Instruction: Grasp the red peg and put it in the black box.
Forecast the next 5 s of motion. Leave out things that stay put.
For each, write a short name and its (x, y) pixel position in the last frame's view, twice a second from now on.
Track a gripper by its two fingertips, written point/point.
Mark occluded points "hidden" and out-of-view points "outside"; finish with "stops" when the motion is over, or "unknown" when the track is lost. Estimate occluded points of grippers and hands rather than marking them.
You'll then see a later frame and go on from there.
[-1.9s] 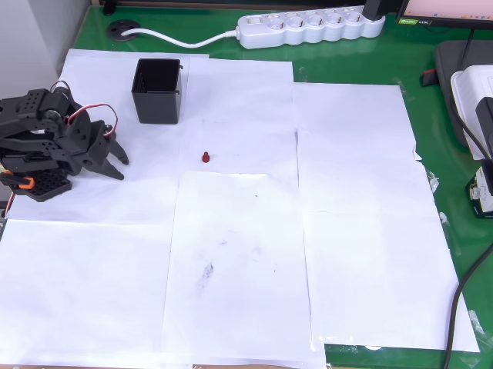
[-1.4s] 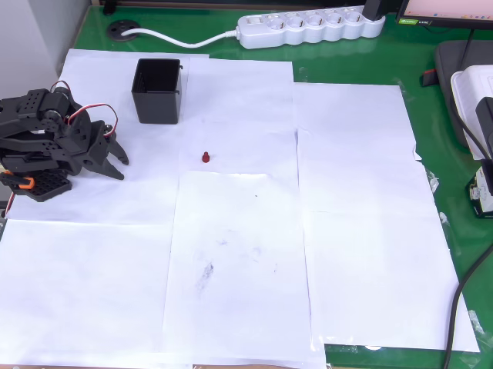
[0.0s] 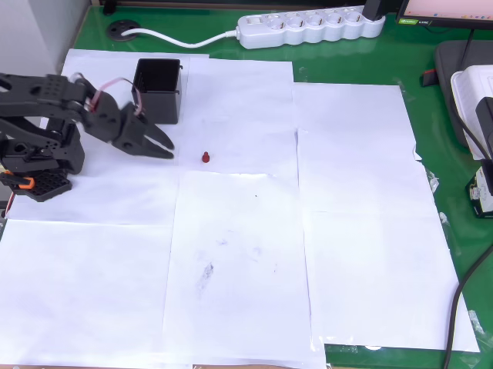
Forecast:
black gripper: (173, 157)/(173, 148) (183, 164)/(183, 158) (184, 169)/(183, 163) (187, 170)/(186, 164) (192, 168)/(191, 162) (197, 166)/(196, 161) (200, 166)/(199, 158) (201, 164)/(198, 150) (203, 164)/(199, 149) (209, 163)/(205, 148) (210, 162)/(206, 148)

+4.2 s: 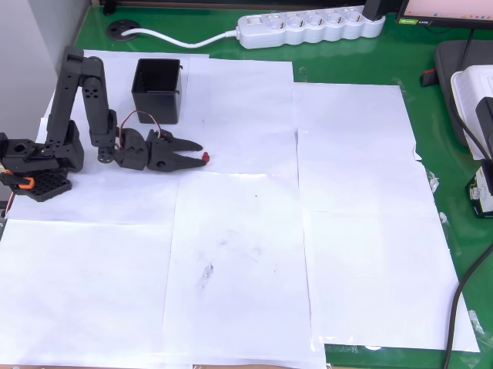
red peg: (206, 158) (206, 158) (206, 158) (205, 156) (205, 155) (207, 155) (219, 111) (203, 58) (165, 62) (161, 71) (167, 81)
black gripper: (206, 163)/(203, 148) (210, 162)/(206, 148) (210, 162)/(206, 148) (209, 160)/(206, 151) (209, 160)/(206, 152) (211, 160)/(209, 152) (223, 116)/(220, 108) (206, 65)/(204, 56) (165, 70)/(166, 61) (156, 72)/(157, 64) (156, 74)/(157, 66)

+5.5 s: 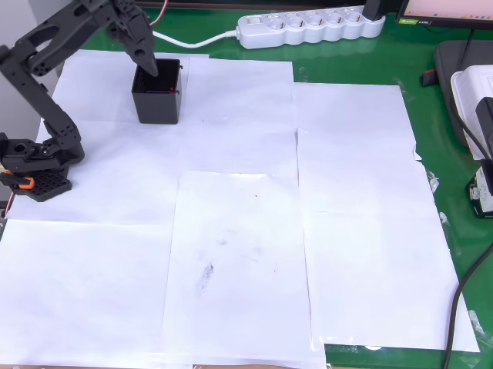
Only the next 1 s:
black gripper: (156, 75)/(156, 68) (134, 133)/(136, 127) (120, 173)/(121, 166)

